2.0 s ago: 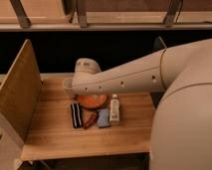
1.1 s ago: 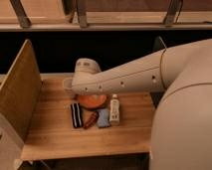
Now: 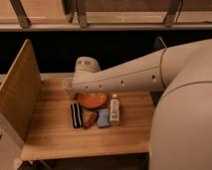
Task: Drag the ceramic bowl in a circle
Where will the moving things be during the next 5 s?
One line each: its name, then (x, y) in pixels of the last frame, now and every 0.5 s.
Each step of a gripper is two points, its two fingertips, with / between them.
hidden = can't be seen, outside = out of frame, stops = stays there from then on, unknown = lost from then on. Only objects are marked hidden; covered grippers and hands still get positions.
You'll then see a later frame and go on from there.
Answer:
robot's right gripper: (95, 95)/(110, 77) (94, 92)/(108, 72) (94, 92)/(109, 72) (93, 91)/(108, 71) (92, 79)/(106, 60) (94, 79)/(107, 61) (92, 88)/(104, 72) (96, 88)/(108, 73) (97, 90)/(111, 76) (97, 91)/(111, 79) (96, 95)/(109, 85)

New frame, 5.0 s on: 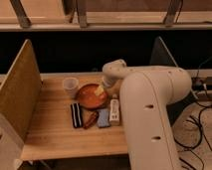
orange ceramic bowl: (92, 96) (91, 97) (93, 96) (99, 92) (98, 91) (91, 93) (95, 100) (100, 96) (98, 92) (92, 95) (97, 97)
blue sponge: (103, 118) (103, 118) (103, 118) (103, 118) (103, 118) (103, 118) (106, 121) (108, 122) stops
white labelled bottle: (115, 110) (115, 110) (115, 110) (115, 110) (115, 110) (115, 110) (116, 110) (119, 110) stops
robot's right gripper: (96, 95)/(109, 85) (99, 92)/(105, 87) (99, 91)/(100, 90) (107, 82)/(108, 82) (106, 79)/(107, 78) (98, 81)/(99, 80) (102, 88)/(102, 87) (110, 84)/(111, 84) (104, 78)/(104, 77) (97, 84)/(98, 83) (105, 85)/(106, 84)

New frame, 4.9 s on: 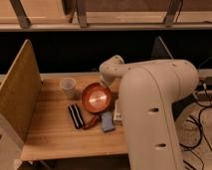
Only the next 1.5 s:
orange ceramic bowl: (97, 98) (98, 92) (94, 94) (90, 96)
robot's right gripper: (103, 86)/(104, 85) (104, 80)/(105, 78) (93, 87)/(100, 78) (92, 90)/(101, 78)

